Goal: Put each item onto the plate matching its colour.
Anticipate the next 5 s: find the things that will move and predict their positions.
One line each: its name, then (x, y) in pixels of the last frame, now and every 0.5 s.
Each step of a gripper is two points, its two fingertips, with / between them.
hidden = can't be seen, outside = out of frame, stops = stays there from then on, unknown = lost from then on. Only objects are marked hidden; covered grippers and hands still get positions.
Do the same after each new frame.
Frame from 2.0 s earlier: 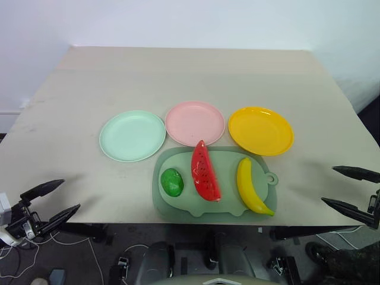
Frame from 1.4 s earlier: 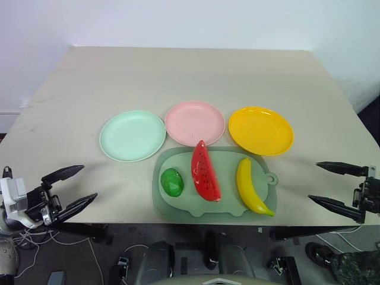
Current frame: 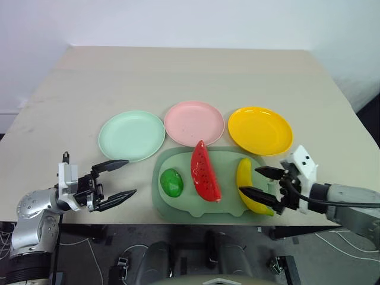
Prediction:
yellow banana: (249, 188) (247, 183) (246, 173) (256, 125) (262, 130) stops
red watermelon slice: (204, 173) (204, 173) (204, 173) (204, 173) (204, 173) (204, 173) (204, 173) (203, 174) (203, 180) (204, 176) (202, 114)
left gripper: (129, 161)/(137, 190) (129, 161)/(138, 189) (129, 162)/(138, 189) (128, 163)/(137, 190) (129, 164)/(138, 191) (132, 165)/(141, 192) (136, 167)/(145, 194) (140, 168)/(148, 198) (126, 167)/(134, 197) (122, 164)/(131, 194) (123, 164)/(133, 193)
right gripper: (255, 169)/(239, 188) (252, 175)/(238, 189) (251, 171)/(239, 182) (261, 125)/(246, 134) (263, 128)/(248, 138) (242, 134)/(226, 145) (217, 142)/(201, 154) (205, 159)/(187, 169) (204, 168)/(187, 181) (205, 164)/(190, 176) (204, 108)/(189, 115)

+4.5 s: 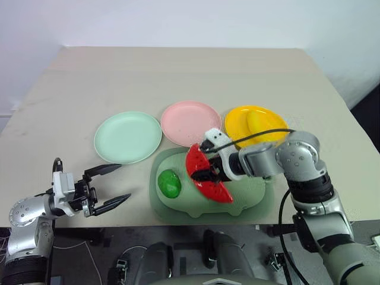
red watermelon slice: (204, 176) (202, 114) (196, 116) stops
green lime: (172, 182) (172, 182) (172, 182) (172, 182) (172, 182) (172, 182) (172, 182) (172, 182) (173, 171) (157, 135) (139, 135)
left gripper: (122, 164)/(131, 194) (123, 164)/(133, 193) (123, 166)/(133, 194) (126, 161)/(134, 190) (137, 153)/(140, 185) (155, 150)/(151, 181) (175, 158)/(163, 186) (184, 169)/(172, 195) (181, 162)/(174, 182) (160, 123)/(160, 142) (136, 110)/(146, 130)
right gripper: (205, 164)/(190, 176) (204, 108)/(189, 115) (204, 104)/(189, 111) (230, 101)/(216, 114) (260, 133)/(257, 161) (266, 154)/(267, 188) (263, 154)/(262, 188) (260, 154)/(257, 187) (259, 151)/(255, 183) (256, 149)/(252, 181) (253, 148)/(249, 178)

